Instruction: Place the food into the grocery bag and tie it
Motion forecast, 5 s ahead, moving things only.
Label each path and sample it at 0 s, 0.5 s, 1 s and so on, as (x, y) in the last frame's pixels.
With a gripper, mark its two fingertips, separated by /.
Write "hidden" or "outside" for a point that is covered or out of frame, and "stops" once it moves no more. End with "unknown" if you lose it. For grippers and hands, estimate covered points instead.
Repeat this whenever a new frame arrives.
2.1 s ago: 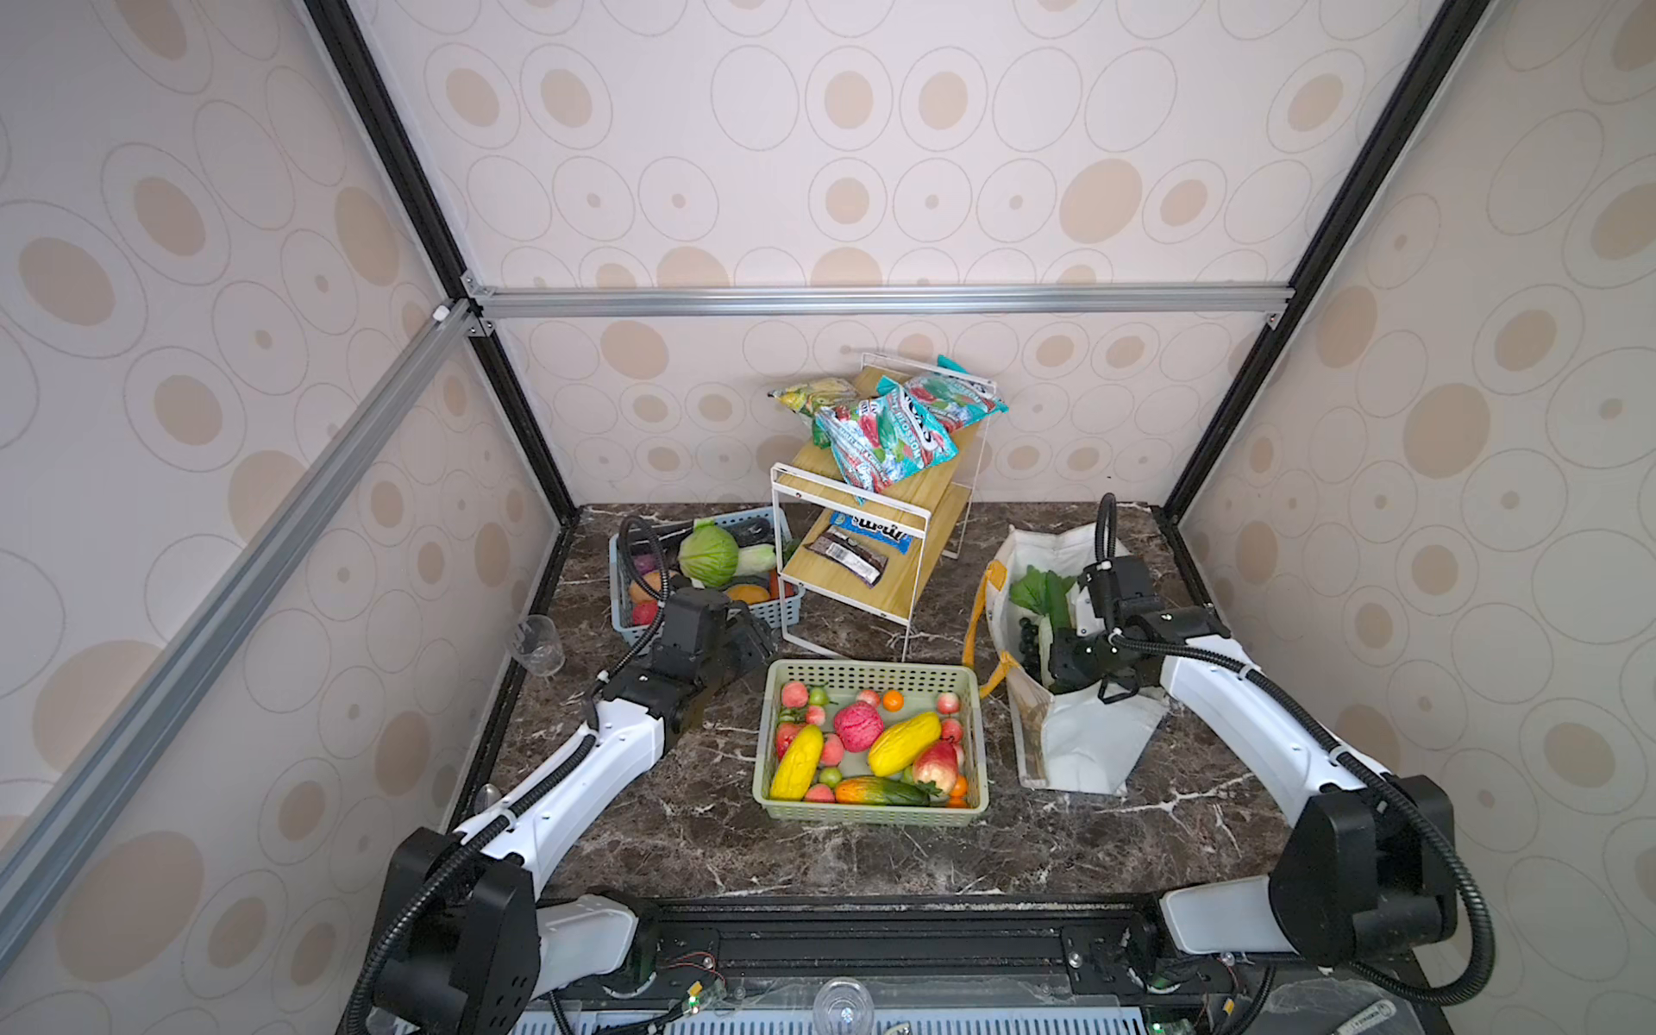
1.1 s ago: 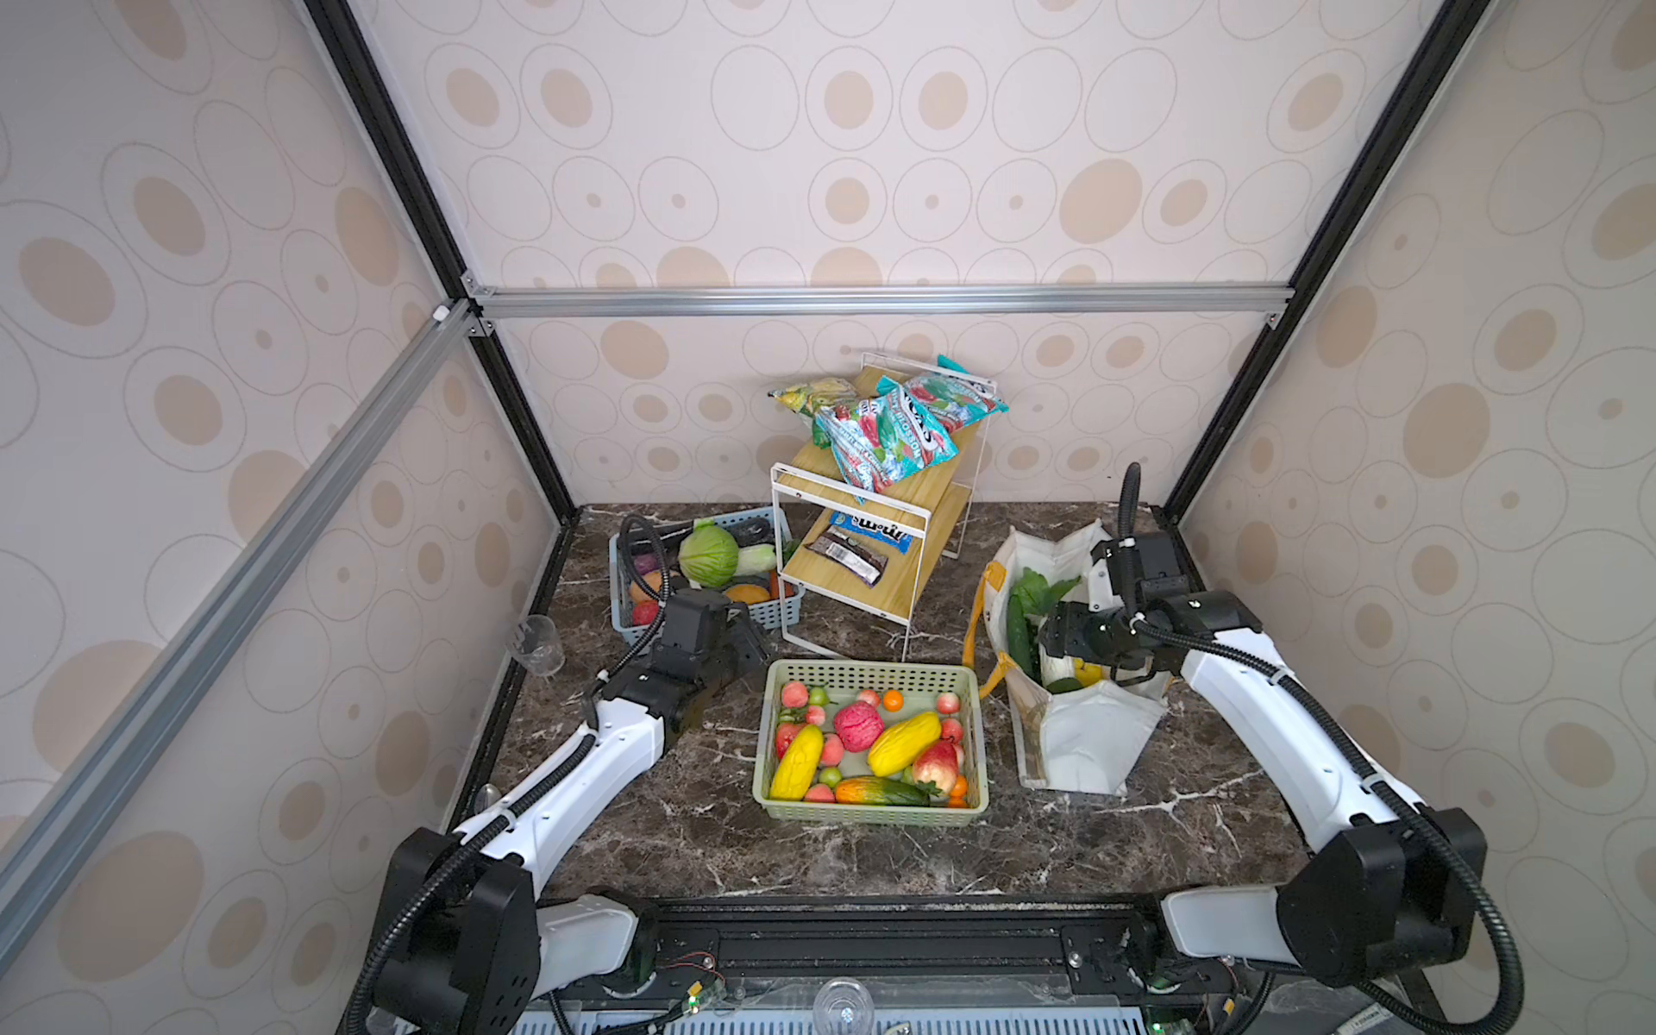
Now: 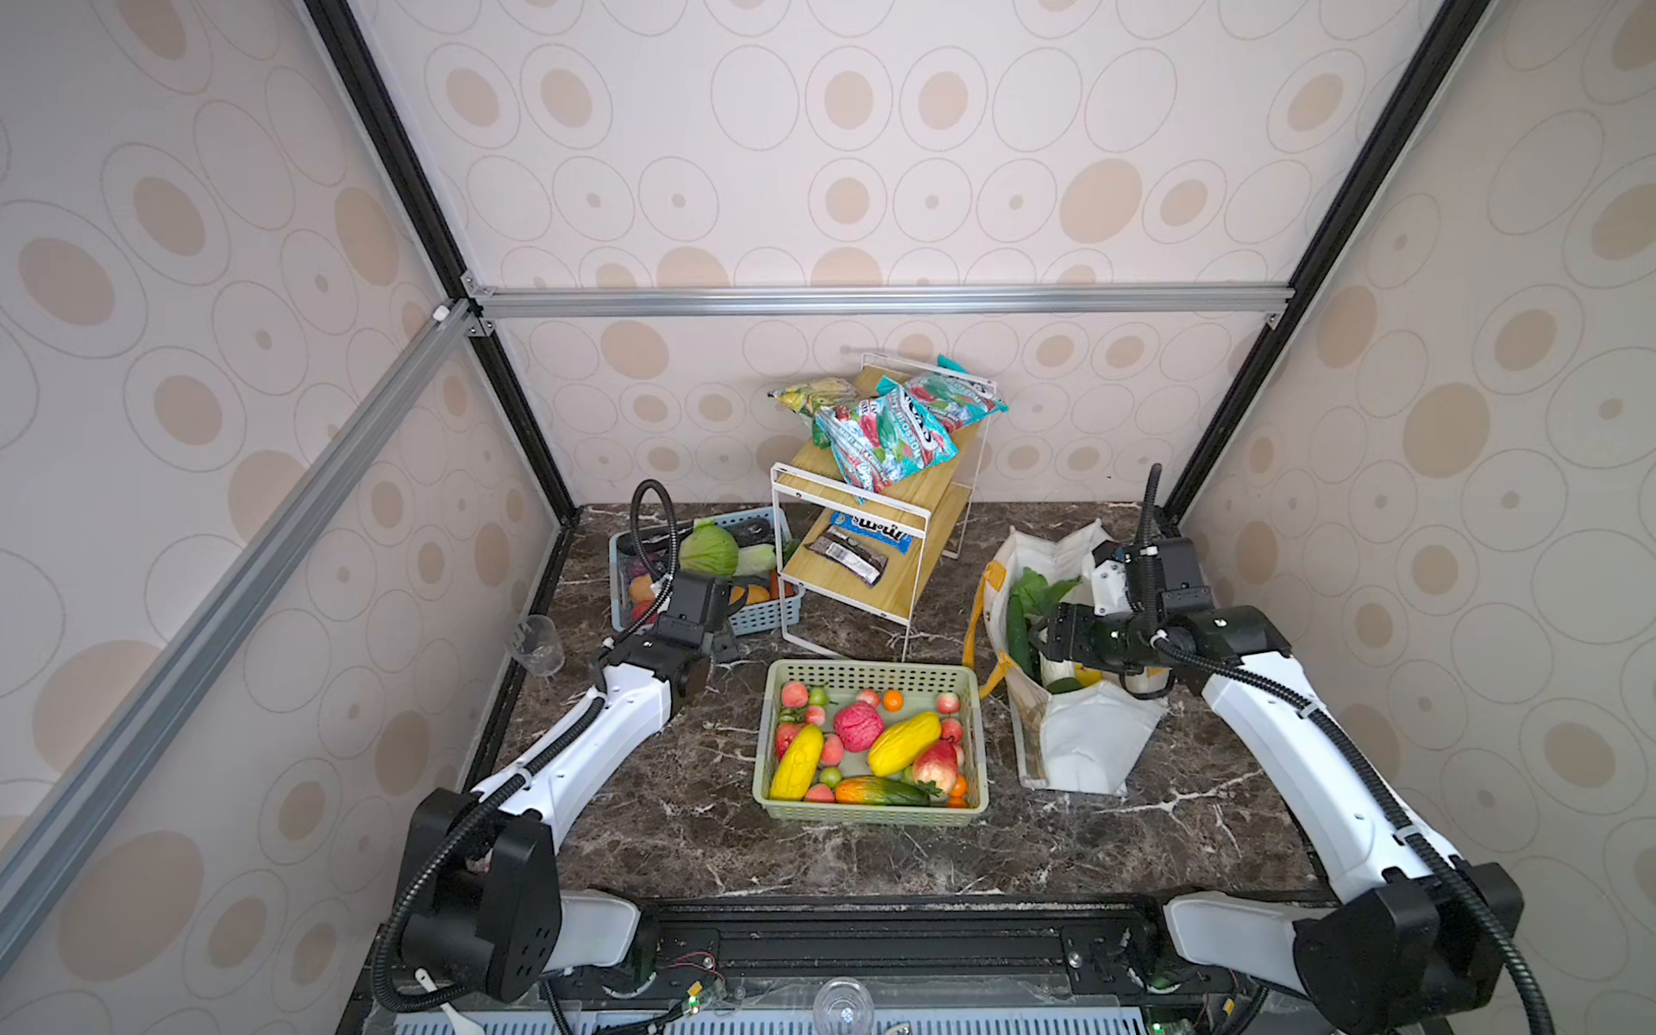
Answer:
robot's left gripper: (671, 640)/(713, 625) (661, 614)/(702, 600) (637, 604)/(677, 590) (630, 610)/(671, 597) (637, 610)/(675, 599) (644, 603)/(668, 595) (637, 599)/(669, 589) (633, 614)/(673, 605) (640, 614)/(680, 606) (648, 606)/(677, 600) (649, 592)/(678, 585)

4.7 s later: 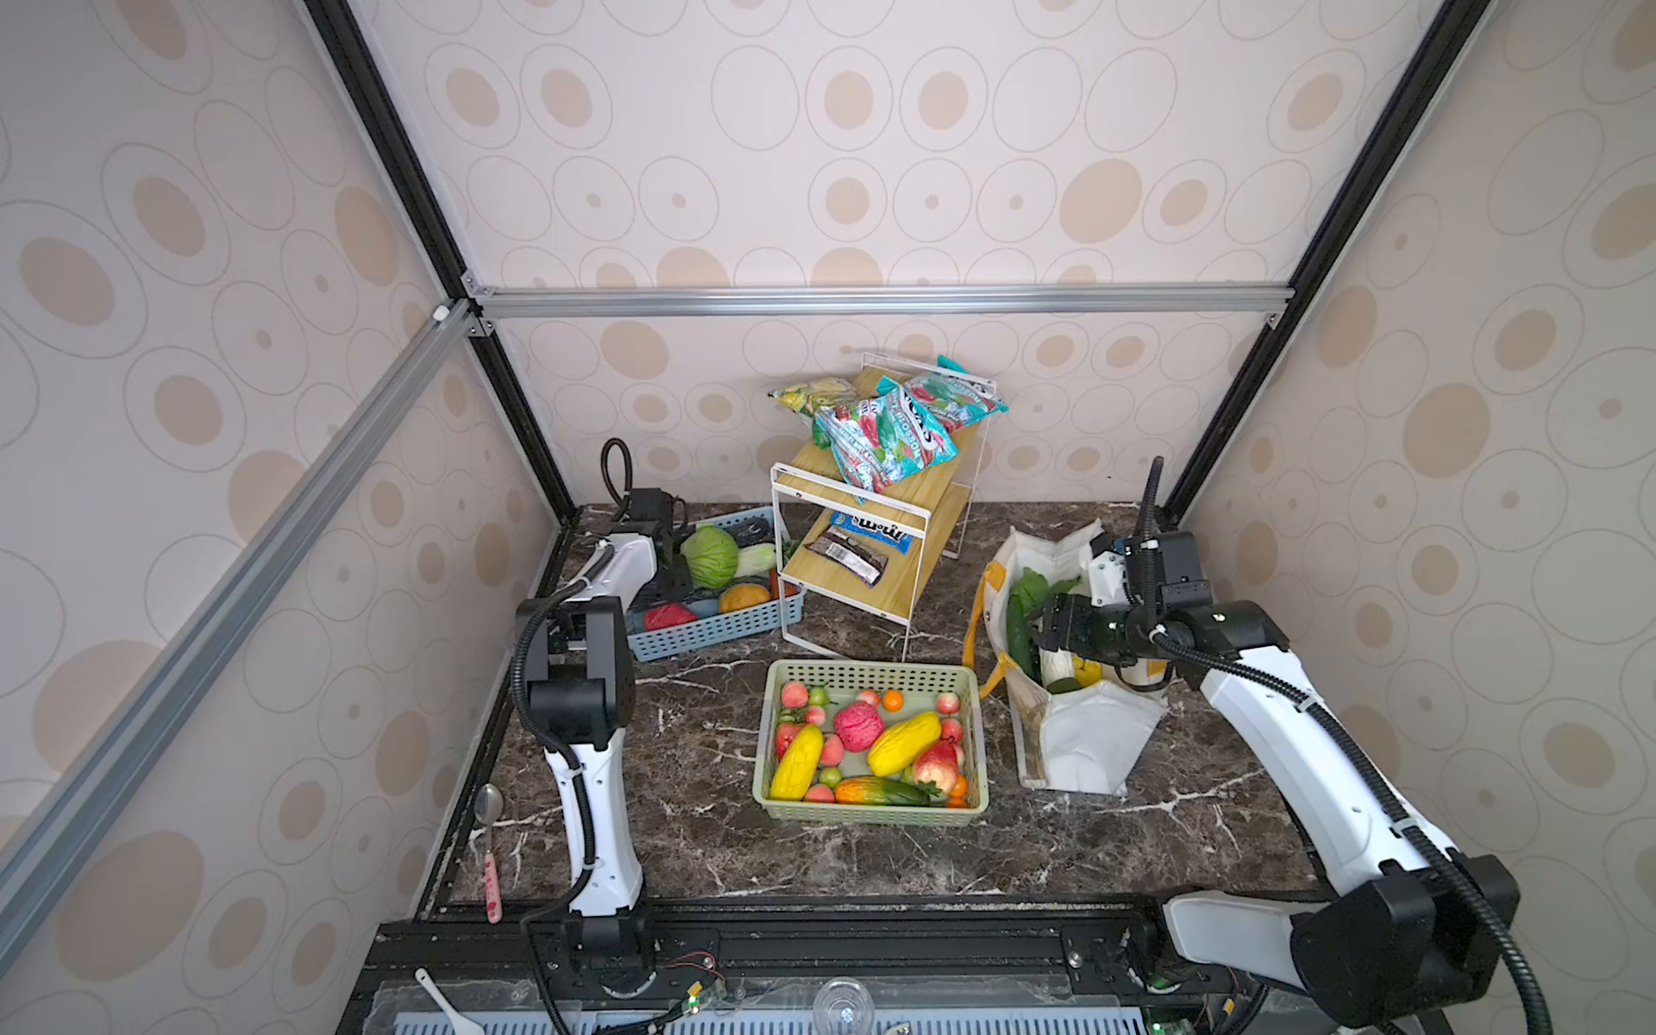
red bell pepper: (665, 616) (667, 616) hidden hidden (668, 617) (669, 605) (678, 577) (715, 597) (752, 618) (785, 633) (797, 629)
robot's left gripper: (651, 601)/(676, 595) (644, 596)/(681, 587) (649, 615)/(693, 611) (658, 624)/(692, 620) (654, 614)/(688, 610) (649, 596)/(684, 592) (657, 555)/(693, 547) (696, 563)/(731, 554) (755, 601)/(789, 590) (772, 615)/(803, 597) (784, 613)/(812, 591)
robot's right gripper: (1025, 624)/(1069, 636) (1024, 624)/(1068, 636) (1013, 622)/(1057, 633) (1016, 619)/(1060, 630) (1016, 619)/(1060, 630) (1017, 619)/(1061, 630) (1016, 618)/(1060, 629) (1005, 619)/(1048, 630) (974, 624)/(1010, 633) (893, 657)/(926, 650) (835, 675)/(871, 661)

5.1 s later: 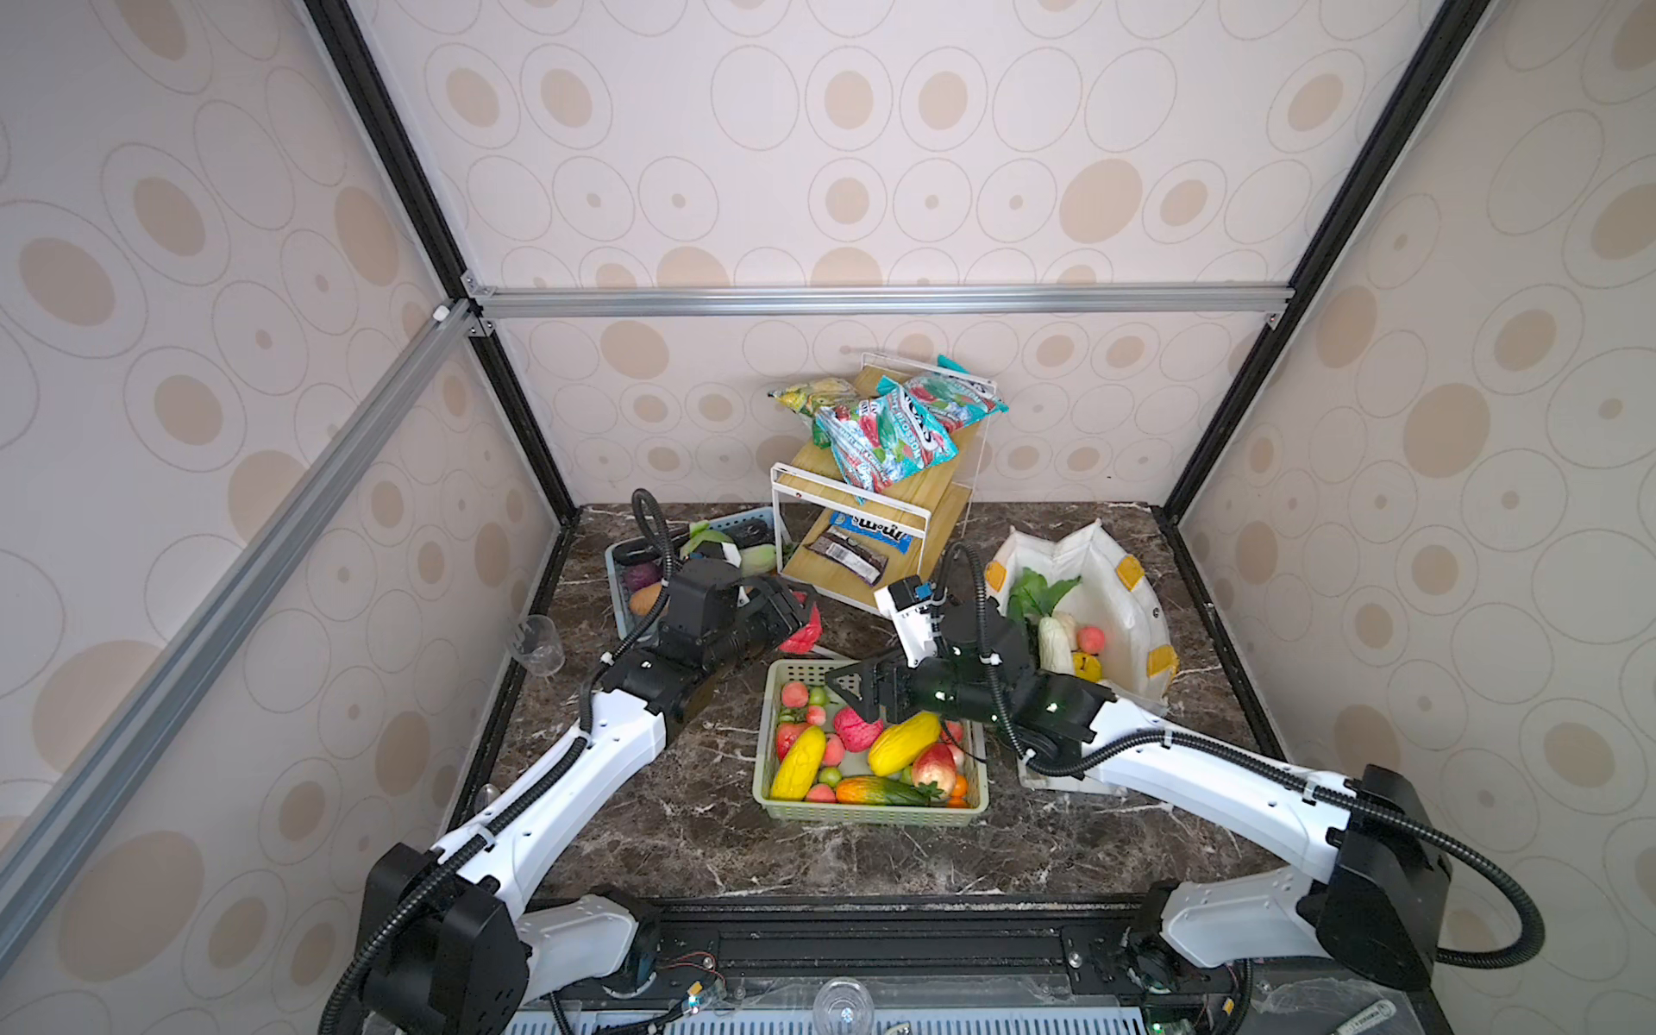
robot's left gripper: (787, 614)/(814, 592) (797, 616)/(822, 592) (801, 614)/(827, 591) (803, 602)/(828, 580) (804, 592)/(828, 570) (804, 603)/(827, 578) (804, 605)/(823, 576) (802, 609)/(817, 577) (800, 612)/(817, 579) (786, 637)/(810, 595) (724, 632)/(755, 591)
robot's right gripper: (827, 677)/(863, 661) (810, 662)/(847, 643) (802, 647)/(837, 633) (817, 636)/(846, 646) (827, 620)/(843, 639) (826, 599)/(835, 623) (816, 597)/(817, 627) (813, 594)/(806, 630) (812, 598)/(805, 629) (819, 618)/(813, 647) (823, 626)/(819, 655)

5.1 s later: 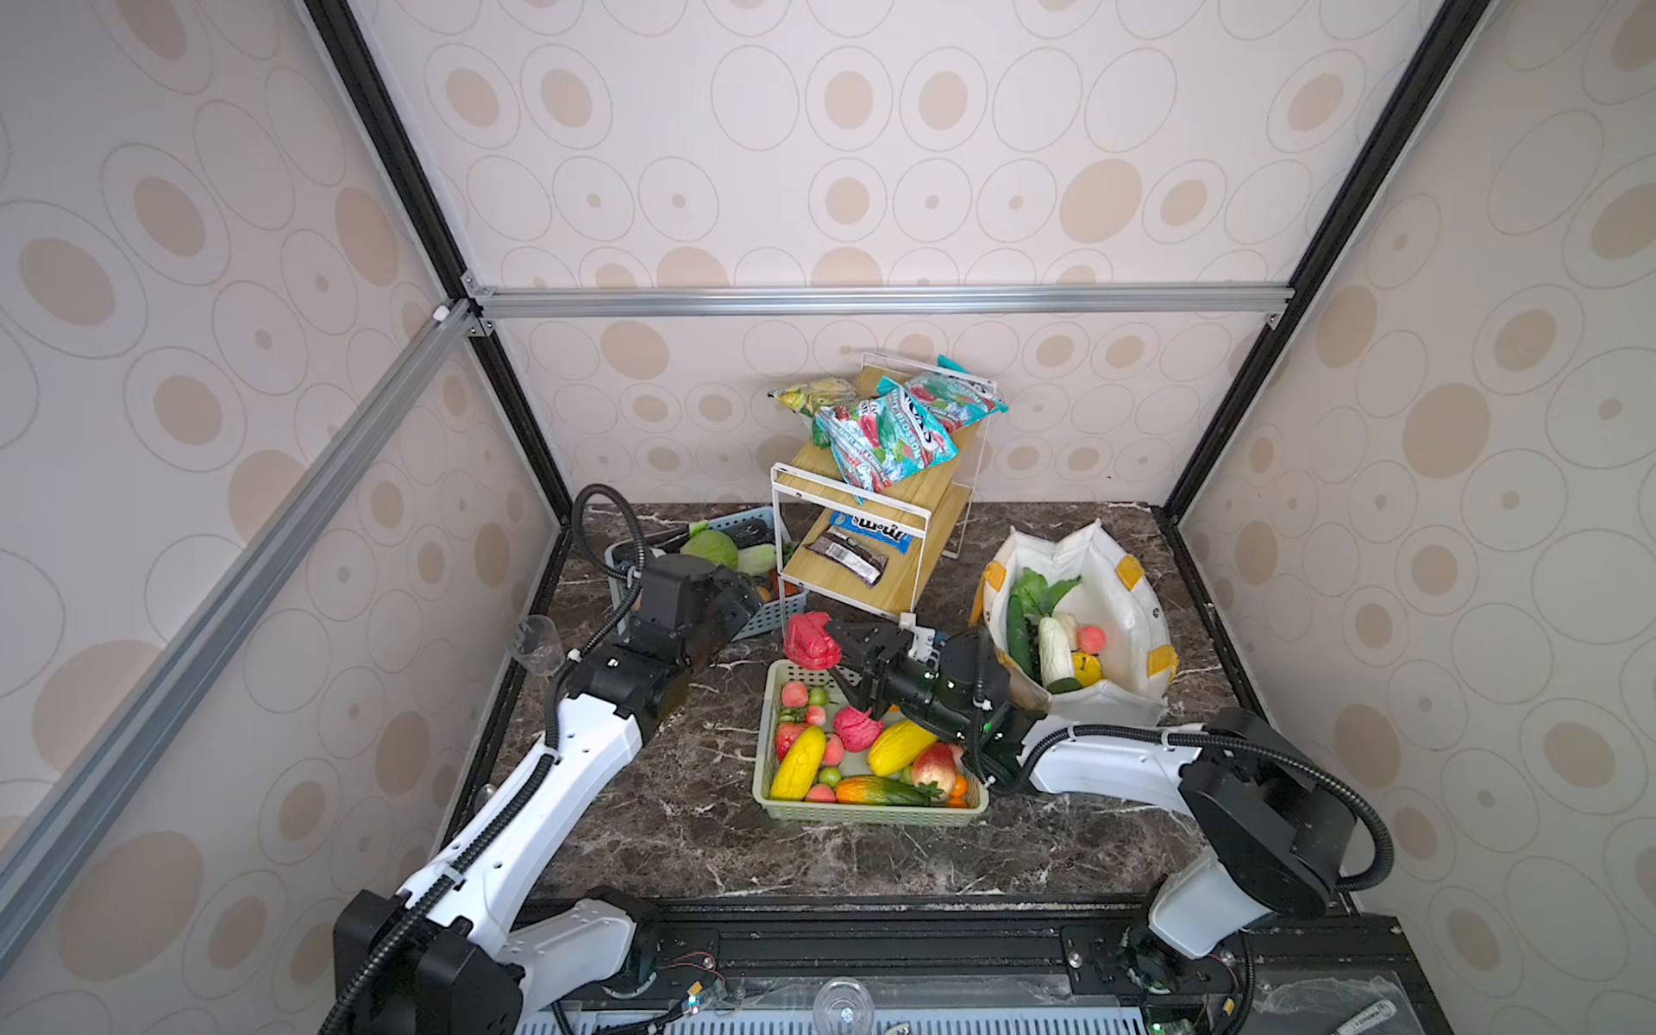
red bell pepper: (815, 642) (841, 657) (924, 639) (996, 631) (1044, 614) (1070, 619) (1079, 628) (1084, 641) (1119, 671) (1133, 683) (1133, 683)
white grocery bag with yellow handles: (1076, 657) (1076, 657) (1076, 657) (1076, 657) (1076, 657) (1078, 657) (1081, 657) (1084, 661) (1101, 667) stops
robot's left gripper: (715, 620)/(751, 581) (692, 606)/(741, 580) (691, 606)/(742, 582) (681, 597)/(733, 576) (685, 597)/(736, 577) (711, 607)/(760, 590) (744, 631)/(793, 620) (772, 639)/(821, 631) (810, 655)/(858, 649) (875, 686)/(923, 684) (948, 698)/(998, 701)
robot's right gripper: (825, 628)/(822, 657) (851, 644)/(855, 671) (931, 625)/(943, 647) (997, 617)/(1012, 638) (1049, 598)/(1065, 621) (1075, 599)/(1094, 621) (1082, 611)/(1106, 631) (1070, 620)/(1103, 642) (1074, 606)/(1117, 633) (1096, 599)/(1139, 624) (1160, 605)/(1206, 626)

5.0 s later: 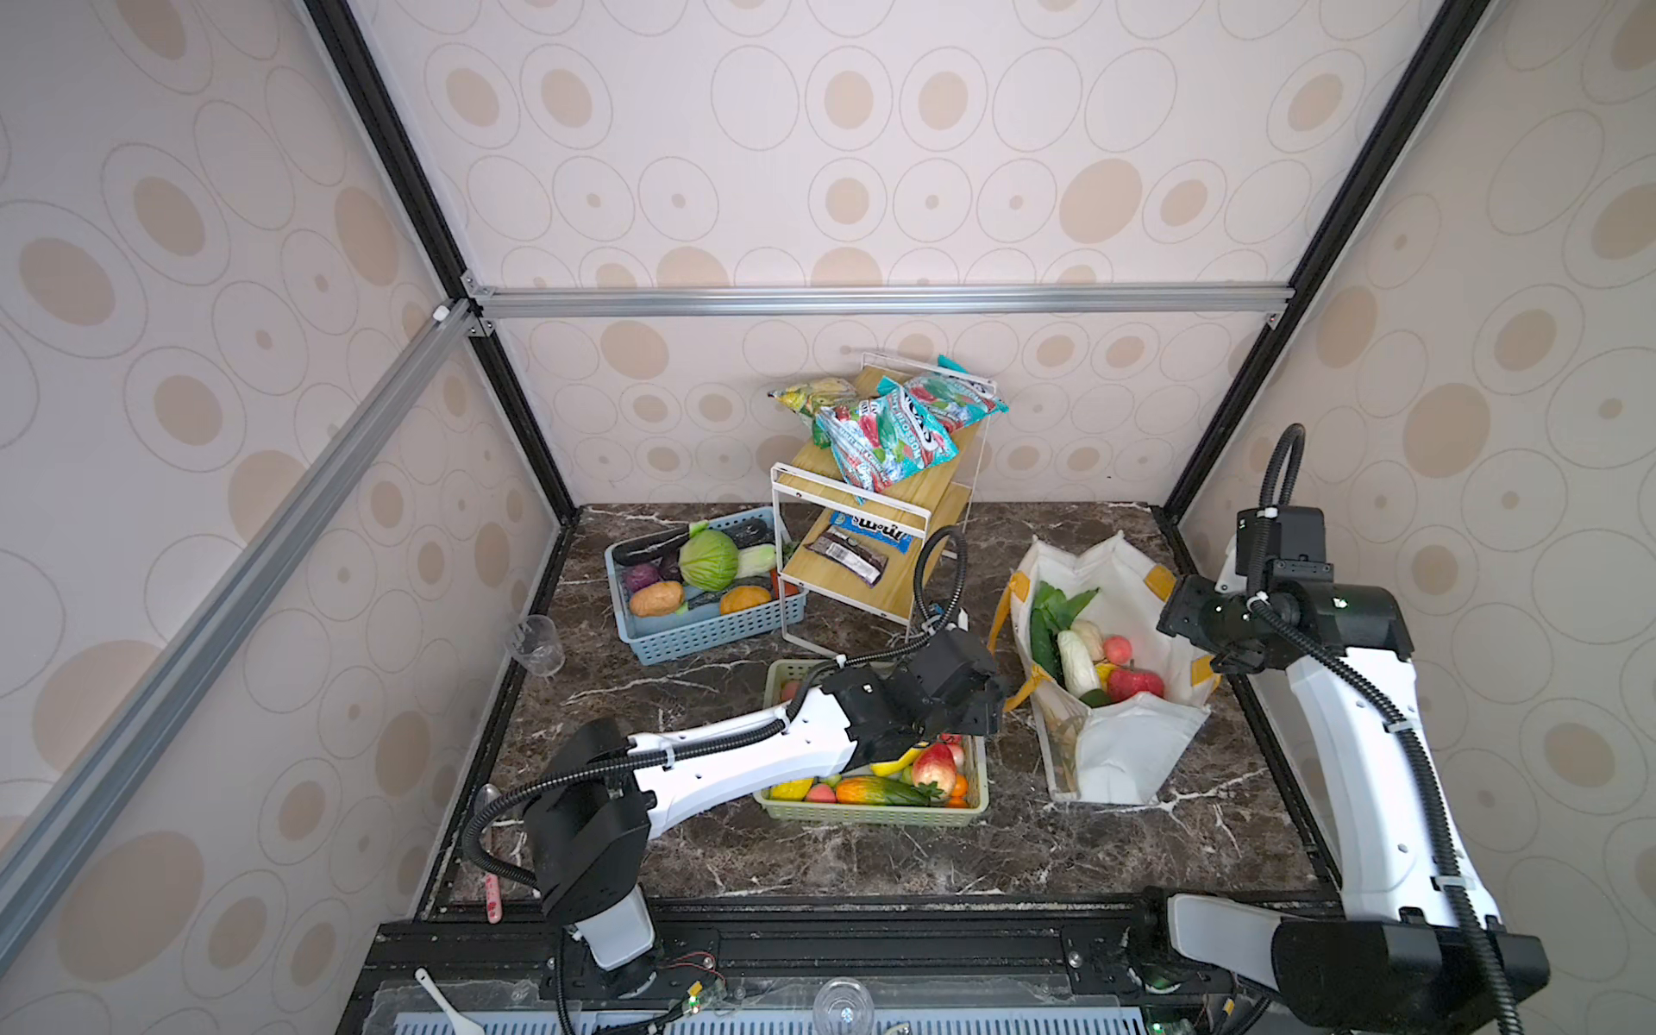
red bell pepper: (1133, 683) (1133, 685) (1119, 676) (1102, 664) stops
white grocery bag with yellow handles: (1107, 670) (1107, 670) (1099, 661) (1088, 648) (1085, 646) (1082, 644) stops
robot's left gripper: (953, 693)/(1004, 695) (1010, 670)/(1061, 673) (1046, 658)/(1054, 659) (1030, 625)/(1037, 626) (1012, 629)/(1018, 630) (1013, 631)/(1018, 632) (1014, 630)/(1020, 631) (1018, 629)/(1023, 630) (1018, 629)/(1024, 630) (991, 628)/(1033, 636) (949, 627)/(983, 631)
robot's right gripper: (1165, 613)/(1214, 635) (1176, 671)/(1214, 685) (1142, 669)/(1156, 676) (1105, 652)/(1136, 673) (1156, 615)/(1198, 653) (1185, 641)/(1194, 686) (1160, 656)/(1156, 699) (1137, 659)/(1132, 691) (1134, 666)/(1132, 677) (1172, 645)/(1172, 650) (1194, 644)/(1194, 649)

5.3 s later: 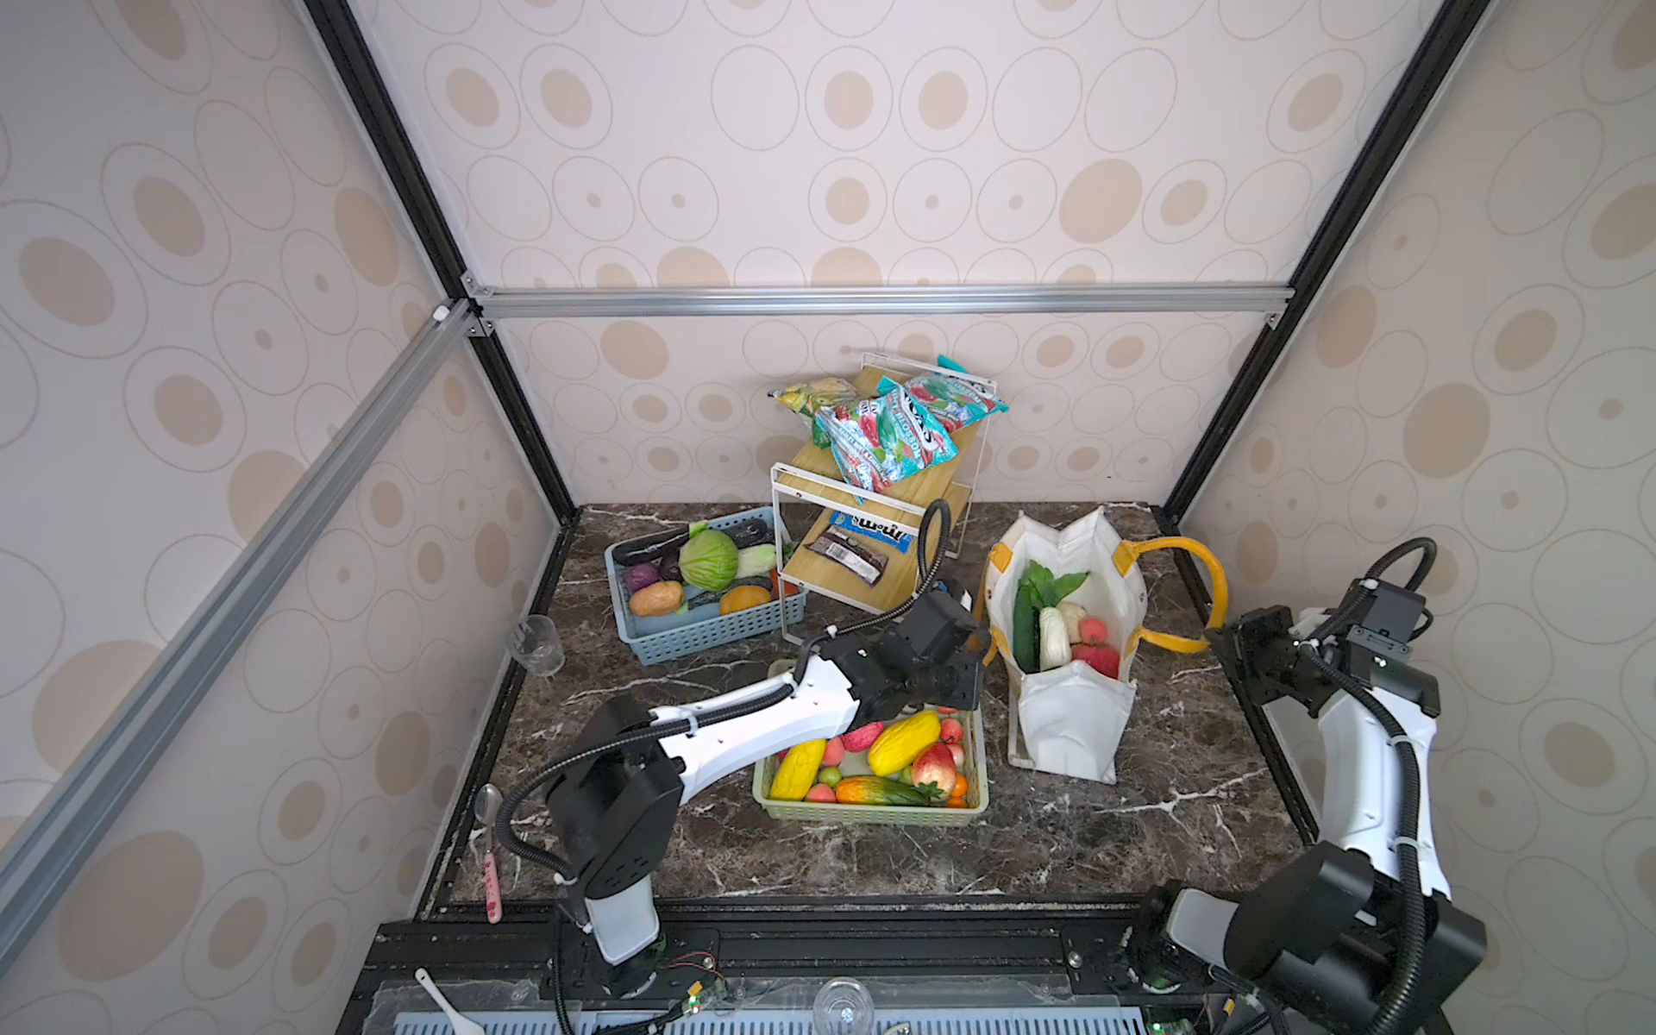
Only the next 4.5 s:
red bell pepper: (1094, 660) (1097, 661) (1102, 663) (1112, 665) (1127, 665) stops
white grocery bag with yellow handles: (1069, 642) (1073, 643) (1078, 644) (1085, 644) (1099, 642) (1105, 642) (1127, 642) stops
robot's left gripper: (962, 674)/(987, 678) (960, 673)/(997, 677) (977, 649)/(1008, 654) (972, 652)/(1004, 659) (980, 648)/(999, 653) (985, 624)/(994, 627) (980, 618)/(1017, 626) (994, 677)/(1027, 665) (1009, 687)/(1024, 649) (1034, 686)/(1042, 644)
robot's right gripper: (1208, 634)/(1209, 638) (1240, 610)/(1241, 614) (1246, 611)/(1247, 615) (1271, 605)/(1272, 609) (1300, 600)/(1301, 604) stops

